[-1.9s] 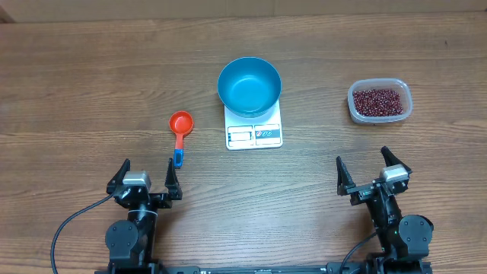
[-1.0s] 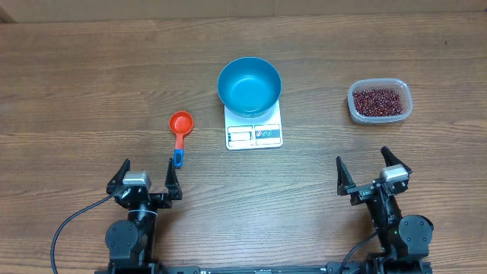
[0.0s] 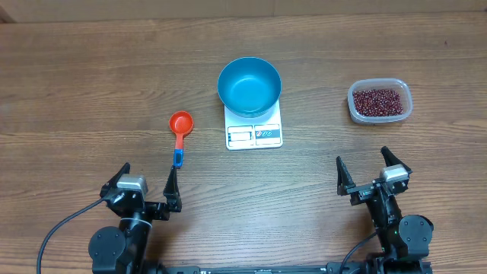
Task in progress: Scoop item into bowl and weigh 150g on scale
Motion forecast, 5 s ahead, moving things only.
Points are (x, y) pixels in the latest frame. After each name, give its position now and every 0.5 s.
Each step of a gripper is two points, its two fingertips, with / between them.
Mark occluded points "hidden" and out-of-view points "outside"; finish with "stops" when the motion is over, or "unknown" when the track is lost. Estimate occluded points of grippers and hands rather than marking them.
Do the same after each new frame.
robot's left gripper: (131, 164)/(174, 167) (131, 153)/(174, 157) (131, 144)/(174, 146) (134, 140)/(176, 140) (136, 143)/(177, 142) stops

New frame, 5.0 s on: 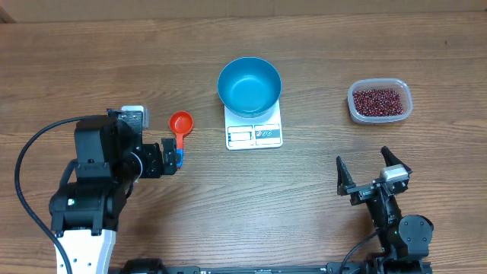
robot's left gripper: (133, 144)/(175, 144) (136, 145)/(176, 144) (136, 145)/(176, 144) (136, 145)/(176, 144) (136, 145)/(176, 144) (136, 145)/(176, 144) (136, 145)/(176, 144) (136, 144)/(176, 143) (134, 144)/(175, 143) (137, 131)/(176, 132) (138, 116)/(176, 117)

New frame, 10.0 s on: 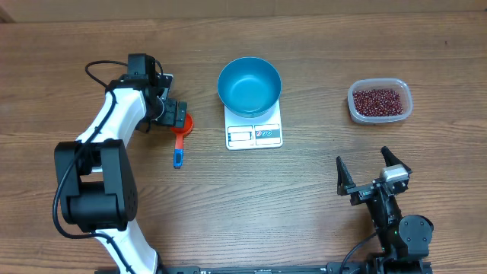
red scoop with blue handle tip: (180, 137) (180, 137) (180, 137) (180, 137) (180, 137) (179, 136) (178, 135) (180, 136) (180, 125) (176, 99) (180, 91)
robot's left gripper: (150, 116)/(183, 119) (149, 116)/(182, 120) (148, 119)/(180, 123) (154, 118)/(181, 123) (156, 118)/(179, 123) (161, 119)/(174, 122) (168, 120)/(168, 120) (169, 120)/(169, 121) (170, 116)/(170, 116) (160, 82)/(160, 82) (156, 87)/(157, 87)

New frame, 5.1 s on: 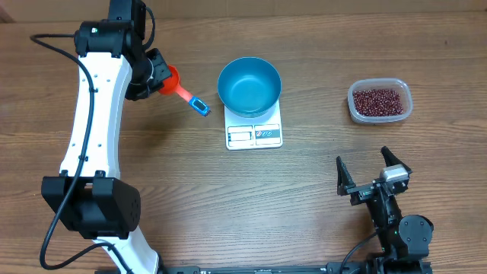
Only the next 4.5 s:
red scoop with blue handle tip: (181, 91) (183, 89) (183, 89) (189, 89) (192, 94) (196, 95) (204, 96) (212, 97) (233, 97) (258, 97)
robot's left gripper: (157, 88)/(158, 88) (160, 88)/(161, 88) (161, 89)/(161, 88) (166, 91)/(166, 91) (166, 98)/(166, 98) (177, 101)/(177, 101) (186, 102)/(186, 102) (188, 103)/(189, 103) (195, 103)/(195, 103) (235, 99)/(235, 98)
robot's right gripper: (341, 157)/(381, 148) (341, 157)/(381, 148) (341, 157)/(381, 148) (341, 158)/(381, 148) (341, 157)/(381, 148) (341, 157)/(382, 148) (330, 163)/(364, 150) (332, 158)/(365, 146) (312, 137)/(328, 111) (312, 119)/(314, 117)

